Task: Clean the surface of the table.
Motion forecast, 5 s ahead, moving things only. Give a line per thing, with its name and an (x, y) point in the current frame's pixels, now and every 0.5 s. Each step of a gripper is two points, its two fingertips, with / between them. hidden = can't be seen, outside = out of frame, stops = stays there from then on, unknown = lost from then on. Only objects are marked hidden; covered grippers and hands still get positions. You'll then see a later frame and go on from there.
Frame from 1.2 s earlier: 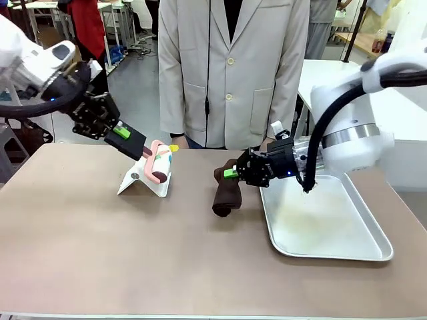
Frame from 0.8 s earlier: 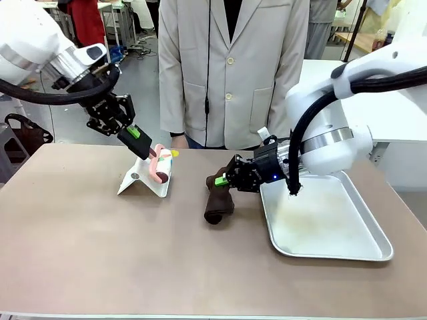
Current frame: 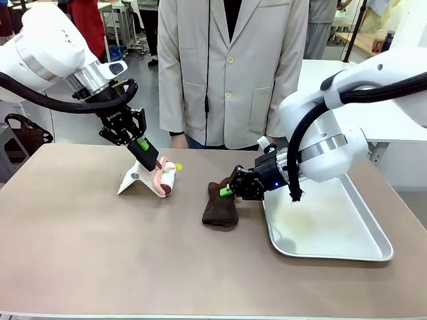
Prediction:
robot's left gripper: (147, 150)/(141, 153) (149, 152)/(143, 155) (147, 151)/(141, 153) (146, 151)/(140, 154) (149, 147)/(129, 156) (146, 144)/(122, 154) (133, 129)/(107, 142) (92, 115)/(79, 142) (47, 151)/(52, 182) (50, 148)/(56, 179) (48, 148)/(54, 179)
robot's right gripper: (223, 197)/(221, 195) (227, 202)/(224, 200) (227, 202)/(224, 200) (226, 202)/(224, 200) (237, 208)/(219, 192) (236, 208)/(221, 194) (241, 201)/(223, 183) (268, 191)/(260, 165) (327, 179)/(340, 145) (323, 180)/(335, 147) (322, 181)/(335, 147)

